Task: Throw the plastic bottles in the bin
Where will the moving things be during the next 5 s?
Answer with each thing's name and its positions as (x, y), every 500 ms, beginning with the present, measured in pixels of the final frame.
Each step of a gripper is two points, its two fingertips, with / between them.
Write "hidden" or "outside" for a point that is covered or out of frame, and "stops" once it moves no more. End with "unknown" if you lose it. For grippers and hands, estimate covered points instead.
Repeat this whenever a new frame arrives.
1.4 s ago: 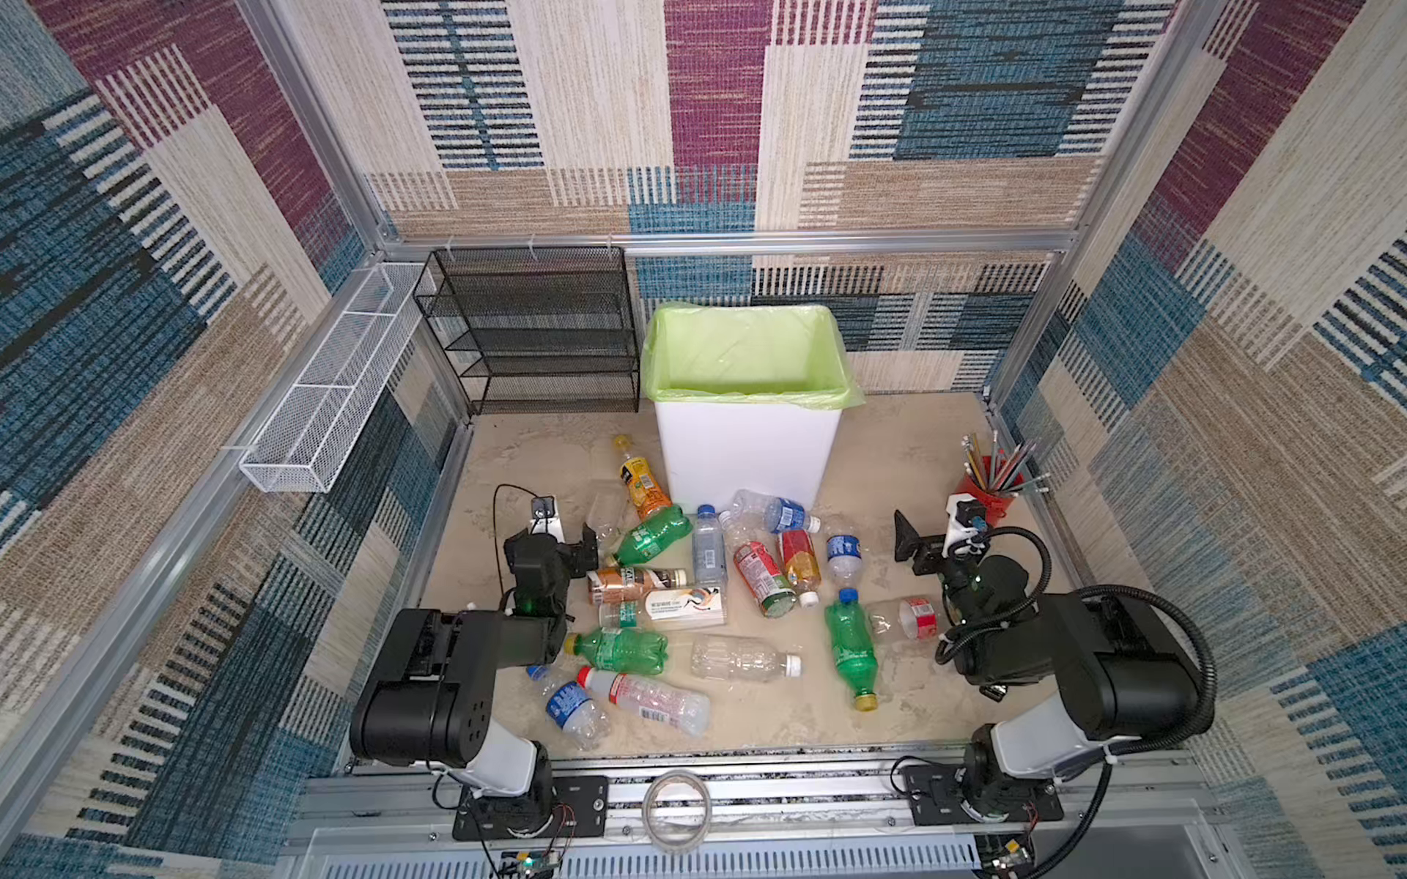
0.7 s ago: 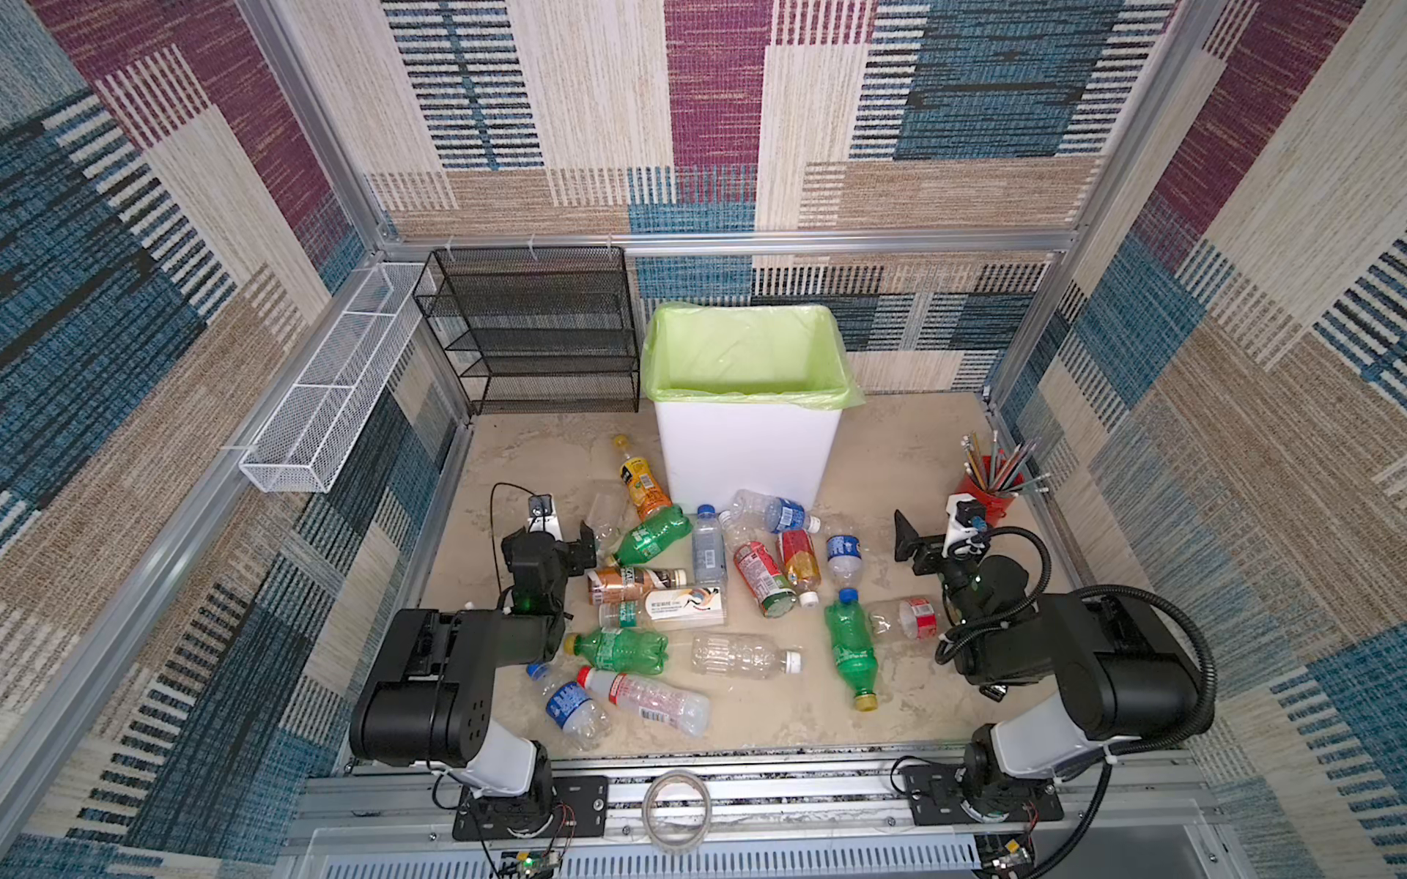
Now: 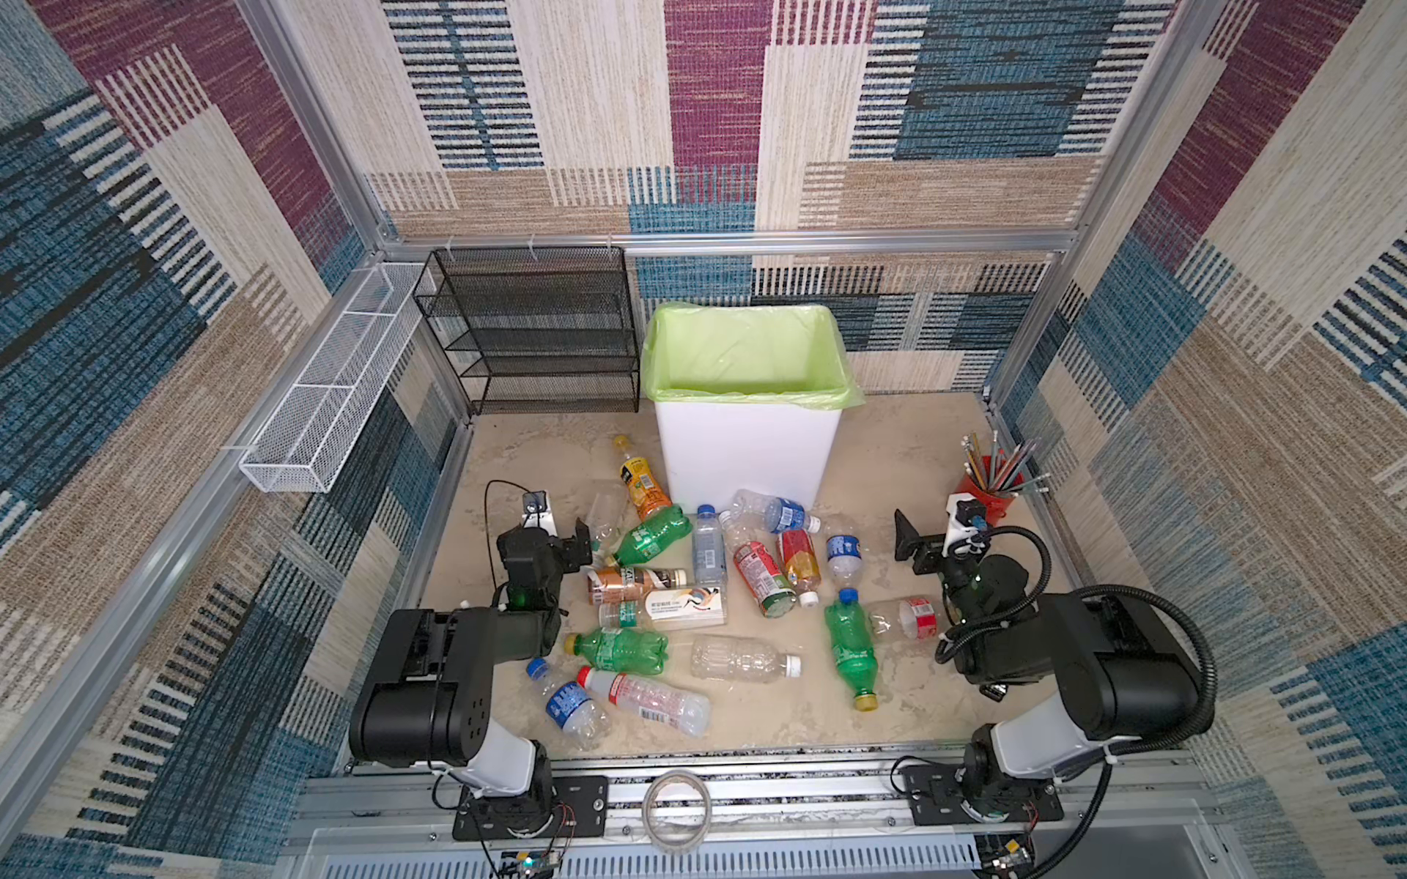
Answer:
clear bottle with red label and yellow cap: (908, 620) (908, 620) (908, 620) (908, 620) (910, 623) (918, 610) (904, 515) (797, 313) hidden hidden hidden
left gripper: (550, 519)/(580, 516) (556, 524)/(584, 529) (562, 530)/(587, 542) (568, 535)/(590, 553) (571, 535)/(593, 552) (573, 527)/(595, 546) (573, 517)/(597, 537) (570, 500)/(594, 520) (569, 505)/(594, 527) (541, 634)/(578, 610) (532, 703)/(577, 662)
right gripper: (895, 558)/(897, 512) (908, 579)/(898, 531) (920, 600)/(899, 549) (928, 628)/(896, 571) (920, 652)/(889, 594) (927, 632)/(903, 588) (919, 524)/(900, 488) (875, 278)/(859, 213) (889, 352)/(875, 299) (868, 528)/(852, 498) (858, 572)/(837, 545)

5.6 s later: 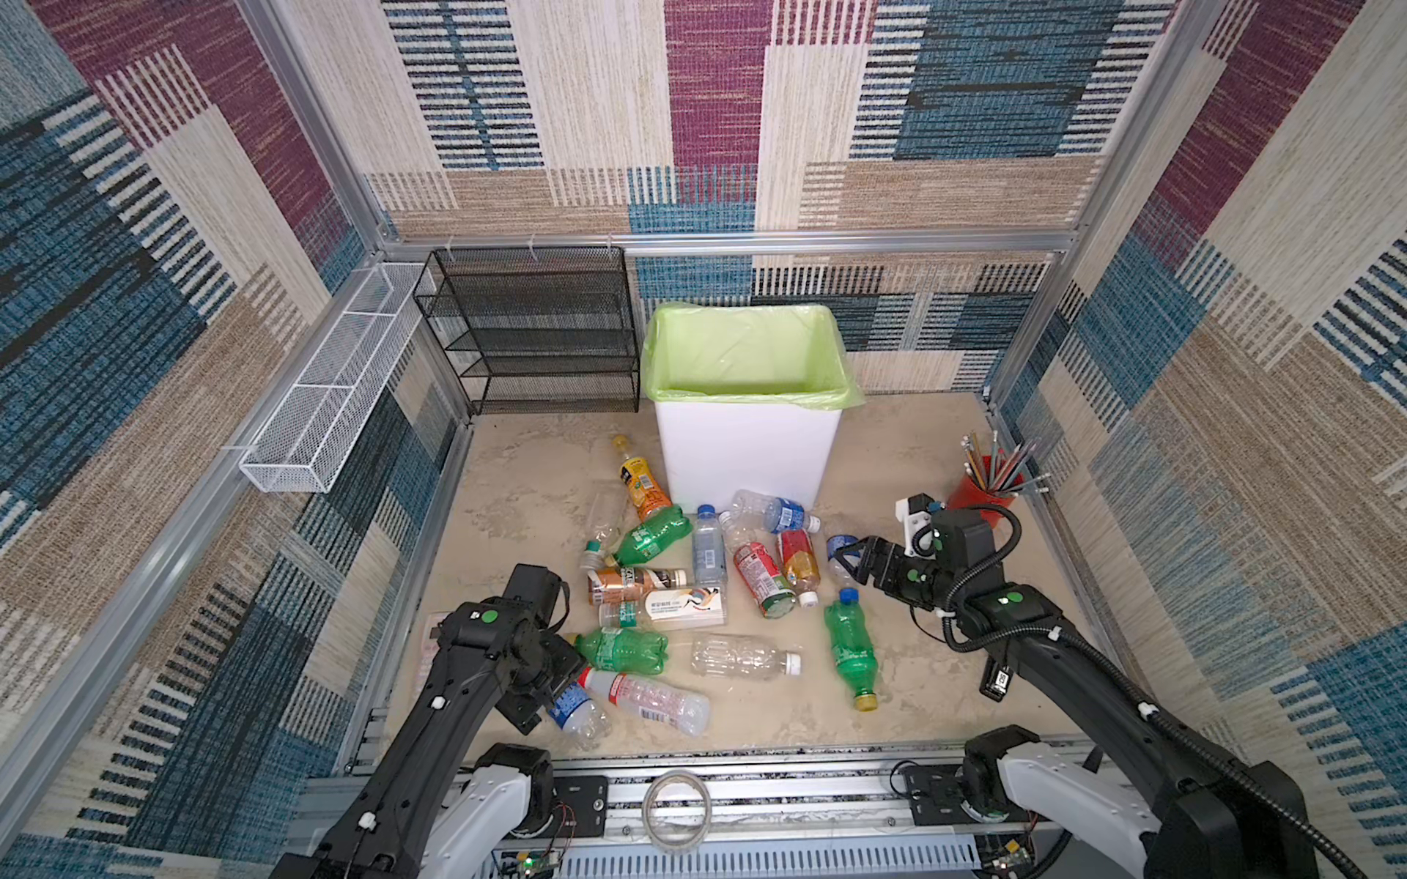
water bottle with blue label and cap: (567, 701) (567, 701) (567, 703) (567, 705) (562, 683) (550, 614) (561, 499) hidden hidden hidden hidden
left gripper: (534, 716)/(580, 675) (539, 720)/(582, 680) (543, 721)/(580, 686) (545, 721)/(577, 691) (541, 699)/(573, 670) (539, 624)/(568, 601) (550, 483)/(580, 481) (586, 338)/(640, 341) (623, 194)/(699, 201) (594, 160)/(677, 174) (613, 468)/(655, 464)
right gripper: (857, 578)/(835, 552) (857, 578)/(835, 552) (857, 578)/(835, 550) (857, 578)/(835, 549) (857, 578)/(835, 549) (857, 573)/(835, 545) (858, 571)/(836, 542) (859, 566)/(838, 536) (861, 560)/(841, 530) (864, 554)/(842, 523) (868, 602)/(849, 580)

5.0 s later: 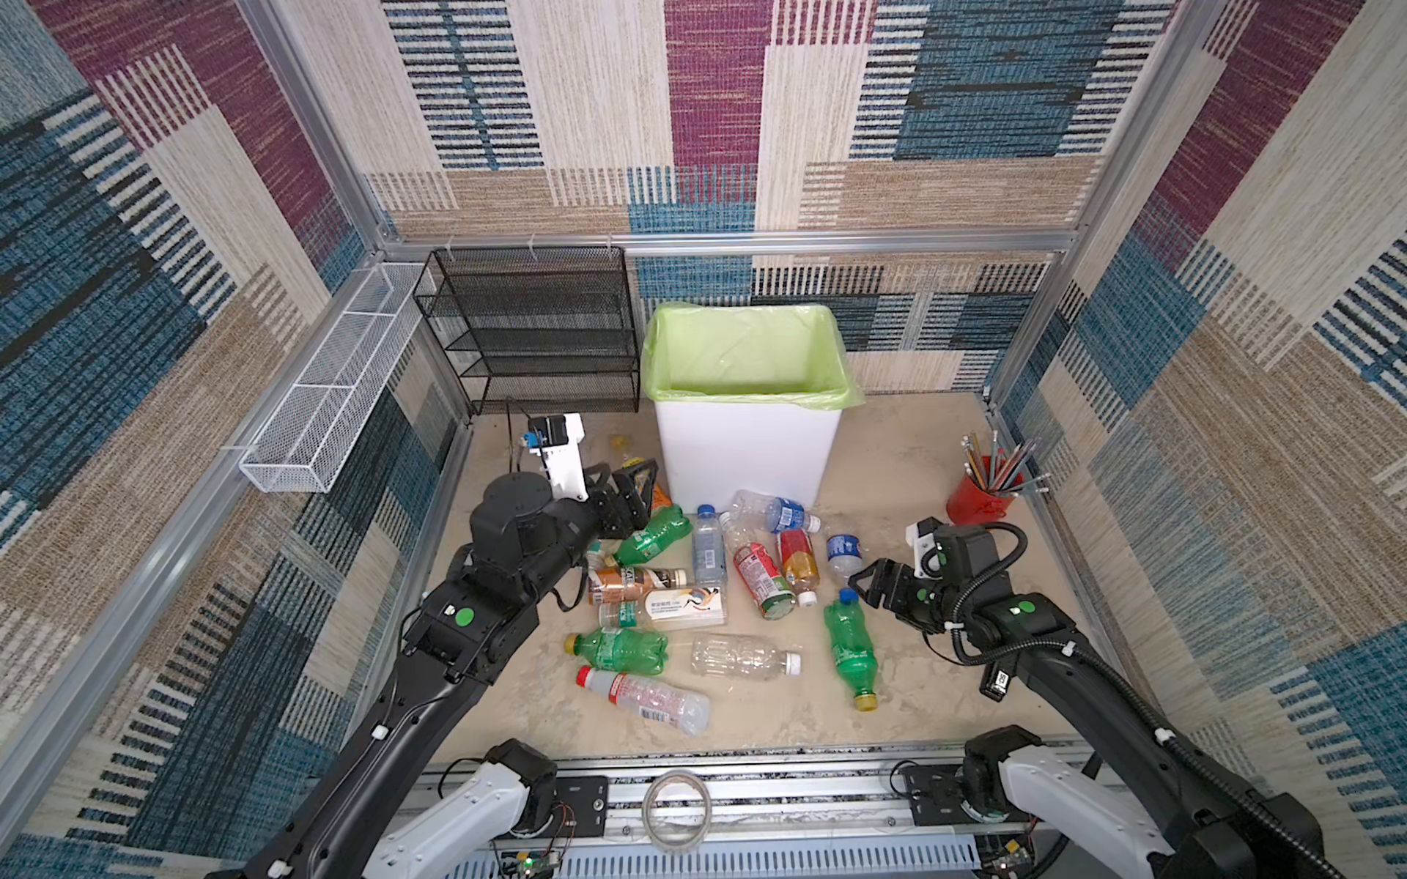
green bottle with yellow cap: (851, 650) (851, 650) (851, 650) (851, 650) (851, 650) (851, 650) (853, 650) (860, 649) (876, 619) (895, 552) (857, 327)
left gripper: (613, 468)/(655, 464) (602, 543)/(638, 541) (594, 569)/(627, 577) (591, 581)/(622, 592) (591, 583)/(622, 594) (589, 585)/(622, 596) (589, 585)/(622, 596) (597, 582)/(630, 593) (601, 575)/(632, 587) (604, 563)/(635, 576) (605, 552)/(637, 563)
right gripper: (868, 602)/(849, 580) (873, 644)/(855, 626) (867, 642)/(849, 625) (857, 640)/(841, 622) (845, 637)/(846, 621) (833, 638)/(867, 626) (831, 643)/(872, 635) (839, 642)/(877, 635) (860, 621)/(884, 604) (894, 574)/(878, 538) (856, 345)/(837, 291)

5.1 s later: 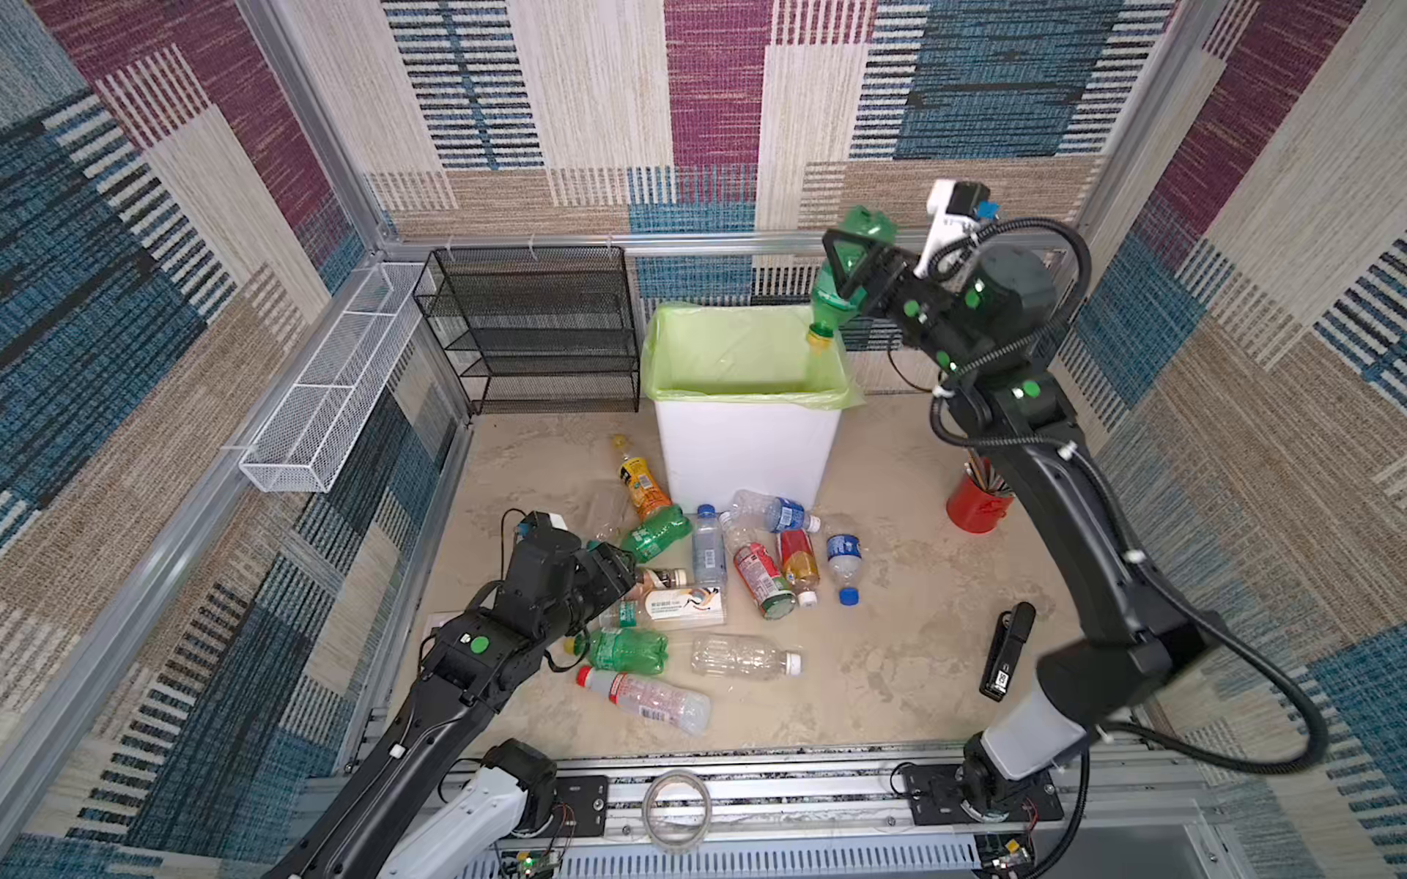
left gripper: (605, 549)/(638, 560) (599, 549)/(632, 560) (602, 553)/(635, 564) (598, 564)/(629, 578) (590, 583)/(618, 600) (567, 621)/(594, 624) (569, 514)/(598, 526) (595, 477)/(625, 482) (589, 504)/(633, 500) (583, 514)/(628, 514) (583, 511)/(617, 511)
right gripper: (844, 290)/(827, 233) (999, 244)/(1007, 138) (929, 427)/(923, 368) (886, 552)/(870, 520) (881, 605)/(861, 581) (877, 615)/(855, 586) (877, 606)/(855, 577) stops

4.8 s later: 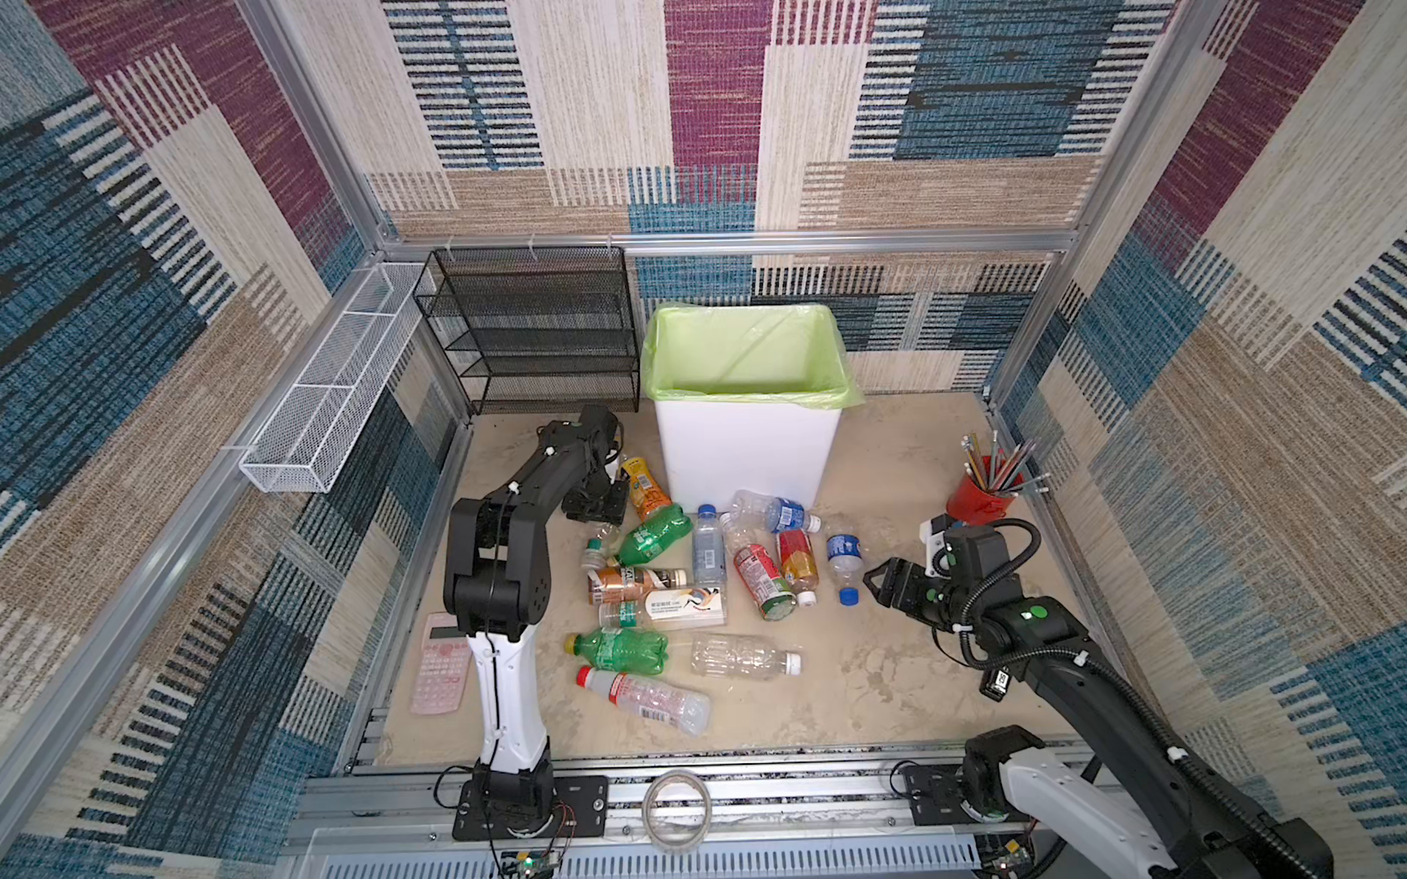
clear bottle with white and green label: (602, 525) (587, 525) (598, 550) (613, 501) (681, 320) hidden hidden hidden hidden hidden hidden
left gripper: (589, 510)/(622, 512) (574, 512)/(609, 510) (583, 531)/(614, 540) (595, 494)/(630, 498) (640, 295)/(693, 295) (634, 244)/(688, 236) (578, 428)/(626, 414) (557, 535)/(599, 521) (564, 547)/(598, 533) stops
right gripper: (882, 602)/(864, 576) (877, 598)/(857, 571) (868, 595)/(848, 571) (863, 592)/(842, 570) (864, 591)/(842, 567) (871, 596)/(848, 569) (871, 601)/(849, 575) (861, 582)/(843, 559) (846, 554)/(846, 534) (831, 541)/(859, 527) (824, 544)/(862, 537)

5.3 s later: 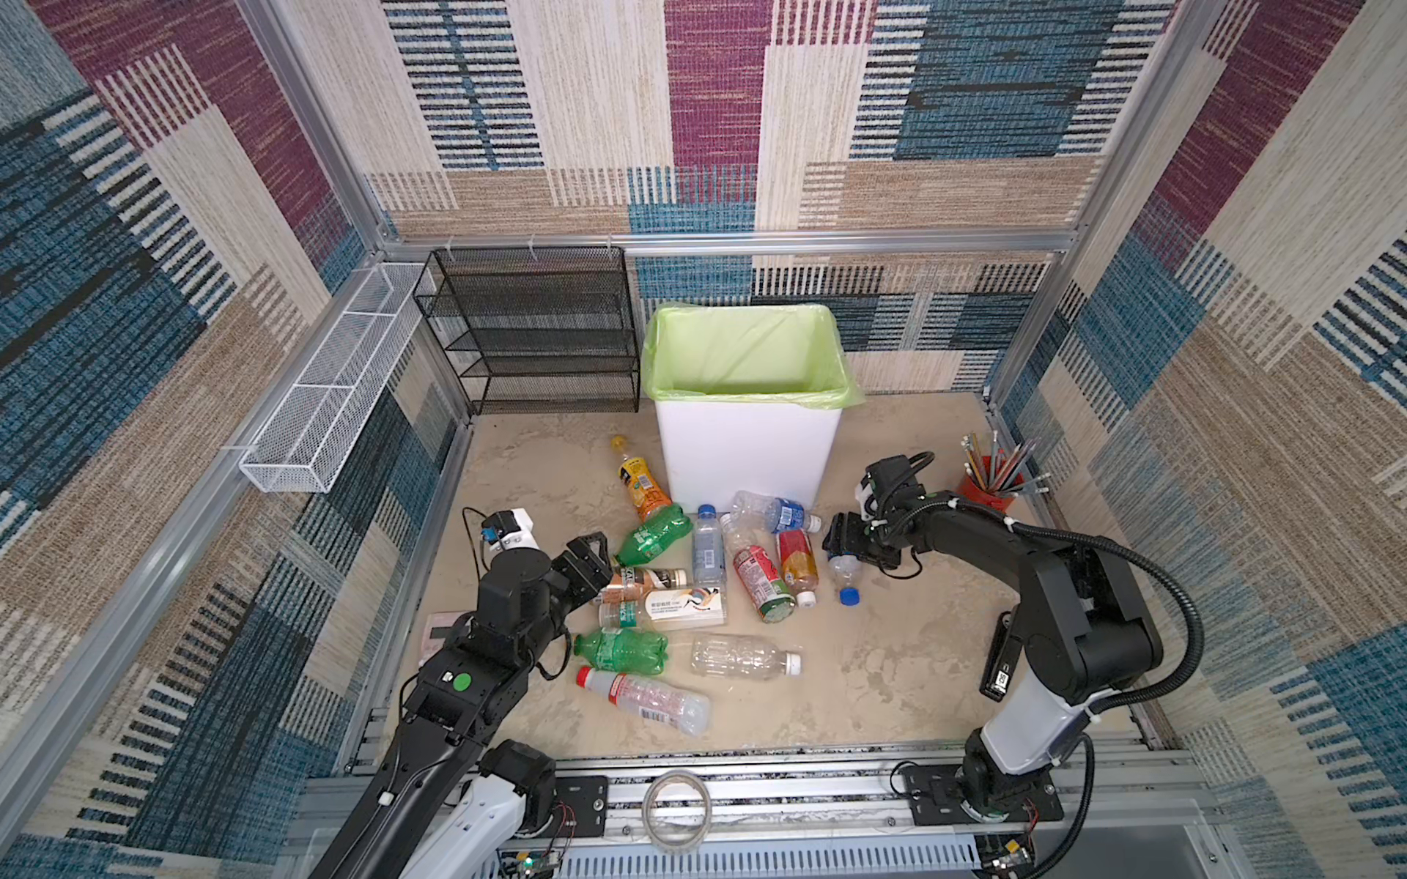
water bottle with blue label and cap: (842, 556) (848, 559) (867, 579) (889, 541) (884, 396) hidden hidden hidden hidden hidden hidden
left gripper: (569, 547)/(602, 534) (568, 547)/(601, 534) (574, 543)/(606, 532) (581, 534)/(613, 526) (580, 527)/(614, 517) (573, 524)/(608, 514) (575, 532)/(609, 525) (582, 585)/(612, 572) (593, 651)/(623, 627) (610, 704)/(645, 665) (620, 736)/(657, 688)
right gripper: (824, 545)/(862, 541) (832, 550)/(865, 545) (851, 570)/(884, 563) (880, 549)/(892, 526) (899, 425)/(876, 373) (910, 305)/(894, 238) (904, 489)/(886, 445) (876, 600)/(853, 574) (873, 609)/(848, 585) stops

